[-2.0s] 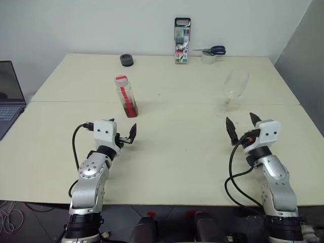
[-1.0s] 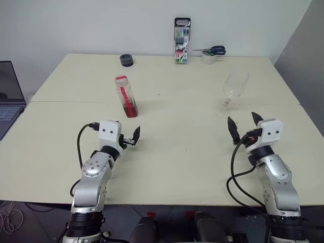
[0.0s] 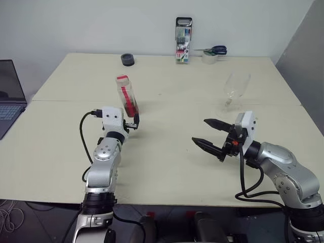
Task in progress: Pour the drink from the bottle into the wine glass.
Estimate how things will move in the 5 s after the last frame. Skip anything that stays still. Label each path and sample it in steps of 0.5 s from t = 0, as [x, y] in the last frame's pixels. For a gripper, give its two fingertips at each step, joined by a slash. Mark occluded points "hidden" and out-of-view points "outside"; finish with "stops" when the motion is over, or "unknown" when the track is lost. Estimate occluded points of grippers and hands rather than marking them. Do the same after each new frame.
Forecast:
clear drink bottle with red tape: [127, 98] [127, 98] [127, 98] [127, 98] [127, 98] [140, 102] [173, 115] [184, 126] [185, 127] [187, 130] [181, 125]
white bottle cap with red stripe: [121, 79] [121, 79] [121, 79] [121, 79] [121, 79] [138, 84] [173, 97] [187, 108] [188, 110] [190, 114] [183, 107]
left gripper: [115, 110]/[138, 112] [115, 103]/[138, 105] [113, 93]/[138, 94] [110, 89]/[135, 90] [111, 86]/[136, 86] [135, 89]/[147, 92] [174, 101]/[183, 109] [189, 111]/[194, 124] [190, 113]/[194, 127] [192, 117]/[198, 131] [186, 110]/[192, 123]
right gripper: [192, 138]/[204, 120] [188, 136]/[200, 117] [187, 134]/[198, 115] [186, 133]/[197, 113] [186, 132]/[197, 113] [188, 127]/[201, 109] [193, 115]/[210, 99] [182, 115]/[200, 98] [178, 113]/[188, 103] [183, 120]/[185, 106] [186, 113]/[202, 96]

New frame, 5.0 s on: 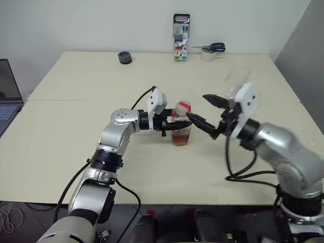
white bottle cap with red stripe: [183, 107] [185, 105] [185, 105] [190, 111] [189, 109] [189, 107] [190, 107] [191, 109] [189, 107] [188, 105] [188, 104]
left gripper: [186, 110]/[192, 123] [188, 109]/[193, 122] [188, 109]/[193, 122] [192, 114]/[197, 128] [191, 112]/[196, 126] [191, 111]/[196, 125] [192, 111]/[197, 125] [193, 113]/[198, 127] [192, 111]/[197, 125] [190, 109]/[195, 123] [190, 108]/[195, 122]
right gripper: [186, 113]/[202, 96] [174, 107]/[194, 94] [174, 106]/[185, 97] [181, 118]/[187, 103] [179, 112]/[197, 99] [176, 106]/[199, 94] [178, 105]/[191, 97] [180, 113]/[188, 101] [179, 111]/[193, 95] [180, 110]/[197, 90] [186, 112]/[204, 93]

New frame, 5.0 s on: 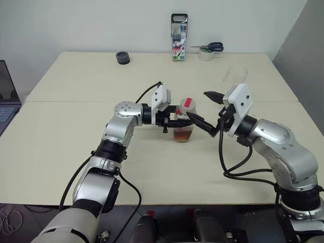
clear drink bottle with red tape: [184, 122] [183, 123] [183, 122] [184, 122] [183, 122] [183, 123] [183, 123] [183, 123] [183, 124] [182, 124] [172, 118]
white bottle cap with red stripe: [188, 104] [186, 105] [186, 104] [187, 103] [186, 104] [186, 105] [186, 105] [186, 105] [187, 106] [202, 99] [220, 141]
left gripper: [190, 108]/[195, 122] [188, 109]/[193, 123] [189, 108]/[194, 122] [189, 108]/[195, 122] [189, 109]/[194, 123] [188, 109]/[194, 123] [188, 109]/[194, 123] [188, 109]/[194, 123] [189, 110]/[195, 124] [188, 111]/[194, 125] [175, 106]/[183, 117]
right gripper: [186, 112]/[204, 93] [190, 123]/[204, 100] [184, 115]/[200, 93] [178, 106]/[196, 86] [179, 107]/[197, 88] [181, 109]/[200, 89] [182, 111]/[199, 91] [180, 113]/[196, 93] [179, 108]/[188, 98] [193, 101]/[203, 91] [215, 137]/[230, 131]

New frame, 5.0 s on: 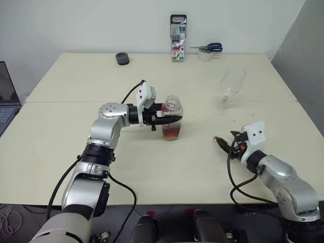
clear drink bottle with red tape: [172, 118] [145, 104] [108, 95] [104, 99] [102, 101] [102, 101] [102, 101] [105, 100] [105, 100] [100, 101] [100, 101]
white bottle cap with red stripe: [220, 141] [220, 149] [220, 149] hidden hidden hidden hidden hidden hidden [220, 149] [220, 149]
left gripper: [175, 106]/[183, 117] [143, 92]/[154, 100] [103, 82]/[116, 87] [98, 89]/[118, 95] [97, 97]/[119, 102] [96, 109]/[117, 113] [96, 120]/[116, 125] [108, 120]/[130, 129] [128, 112]/[146, 124] [143, 102]/[158, 118] [144, 101]/[159, 117]
right gripper: [215, 137]/[230, 131] [211, 149]/[226, 136] [162, 129]/[176, 110] [154, 130]/[168, 111] [153, 132]/[167, 113] [159, 137]/[173, 118] [168, 140]/[182, 123] [187, 138]/[204, 126] [205, 122]/[226, 116] [215, 101]/[235, 98] [221, 100]/[227, 99]

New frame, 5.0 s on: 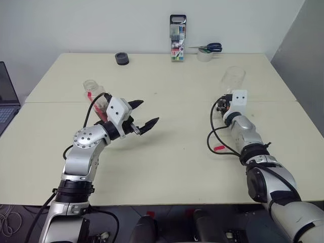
clear wine glass: [229, 91] [188, 93] [178, 97] [168, 101] [157, 106] [158, 108] [158, 106] [158, 108] [160, 108] stops
left gripper: [144, 101]/[159, 117] [126, 106]/[144, 119] [125, 107]/[142, 121] [124, 108]/[141, 123] [123, 109]/[140, 125] [125, 110]/[142, 126] [127, 110]/[143, 126] [121, 112]/[139, 125] [105, 118]/[125, 128] [92, 119]/[114, 127] [89, 111]/[110, 119]
right gripper: [221, 100]/[227, 99] [178, 105]/[186, 103] [167, 111]/[178, 106] [156, 117]/[170, 109] [148, 121]/[165, 111] [147, 122]/[164, 112] [148, 122]/[164, 112] [155, 127]/[170, 115] [164, 140]/[176, 123] [169, 150]/[180, 129] [166, 150]/[177, 128]

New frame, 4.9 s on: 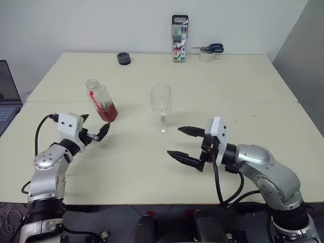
clear drink bottle with red tape: [102, 101] [102, 101] [102, 101] [102, 101] [106, 96] [129, 78] [139, 70] [141, 66] [141, 63] stops
left gripper: [89, 114]/[110, 122] [89, 99]/[110, 108] [91, 94]/[112, 102] [92, 91]/[112, 98] [101, 88]/[113, 94] [125, 69]/[139, 80] [140, 59]/[147, 73] [148, 57]/[147, 71] [148, 55]/[147, 70] [148, 55]/[145, 69] [147, 57]/[144, 71]
right gripper: [167, 151]/[178, 129] [164, 147]/[175, 124] [161, 146]/[172, 123] [159, 146]/[171, 122] [162, 142]/[174, 119] [180, 125]/[193, 105] [182, 118]/[196, 99] stops

